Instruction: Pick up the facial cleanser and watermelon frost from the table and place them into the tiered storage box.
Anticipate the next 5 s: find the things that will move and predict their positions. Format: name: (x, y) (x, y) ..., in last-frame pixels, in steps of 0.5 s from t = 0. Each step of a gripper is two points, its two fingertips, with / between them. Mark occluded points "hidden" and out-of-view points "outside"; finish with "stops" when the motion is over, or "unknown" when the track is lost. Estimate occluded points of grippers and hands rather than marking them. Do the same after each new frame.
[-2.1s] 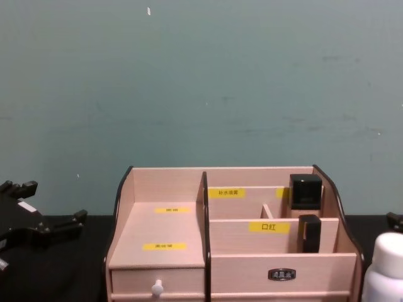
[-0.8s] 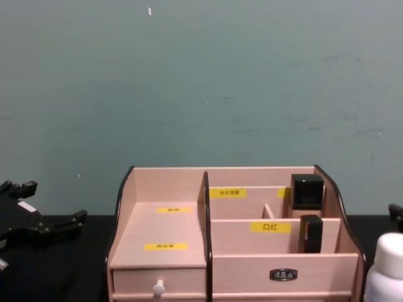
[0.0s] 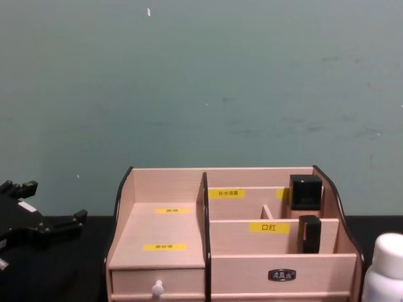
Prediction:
white spray bottle: (385, 300) (385, 300) (385, 300) (385, 300) (385, 300) (384, 301) (383, 301) (370, 283) (332, 229) (294, 175) (270, 152)
robot's right gripper: outside outside outside outside outside/(400, 290) outside/(385, 285) outside/(381, 288) outside/(378, 290) (333, 260)/(356, 242) (271, 164)/(296, 151) (233, 144)/(258, 133)

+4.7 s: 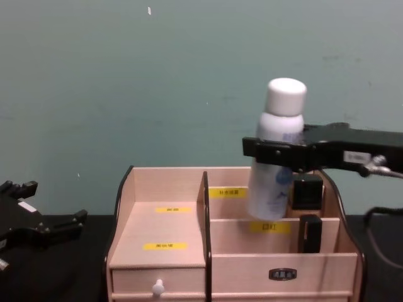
white spray bottle: (276, 150) (264, 154) (251, 158) (245, 171) (244, 189) (243, 198) stops
robot's right gripper: (250, 146)/(275, 135) (226, 146)/(251, 136) (226, 152)/(250, 142) (221, 164)/(244, 154) (221, 189)/(245, 178) (222, 196)/(246, 185) (216, 193)/(253, 176) (235, 154)/(276, 132) (278, 206)/(322, 176) outside/(360, 282) outside

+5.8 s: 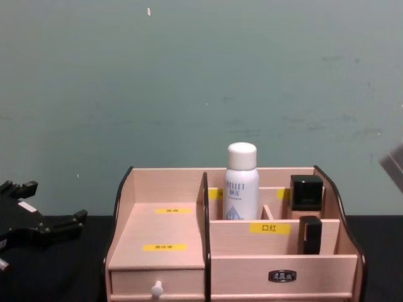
clear cream jar with blue lid: hidden hidden hidden hidden hidden (260, 301) (196, 240) (168, 211) (171, 206) (166, 203) (163, 204)
robot's right gripper: outside outside outside outside outside outside/(285, 286) (178, 226)/(213, 204) (151, 200)/(187, 183) (159, 195)/(193, 180) (152, 195)/(185, 180) (151, 195)/(183, 180)

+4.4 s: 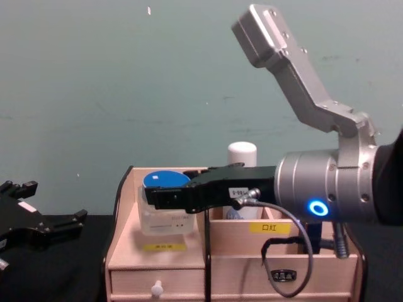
clear cream jar with blue lid: (166, 203) (164, 204) (163, 206) (165, 211) stops
robot's right gripper: (153, 194)/(187, 179) (151, 195)/(183, 180) (150, 196)/(182, 183) (152, 200)/(183, 187) (147, 203)/(188, 185) (146, 185)/(192, 165) (178, 159)/(226, 134) (280, 142)/(332, 121) (379, 140)/outside (389, 181)/outside (387, 186)/outside

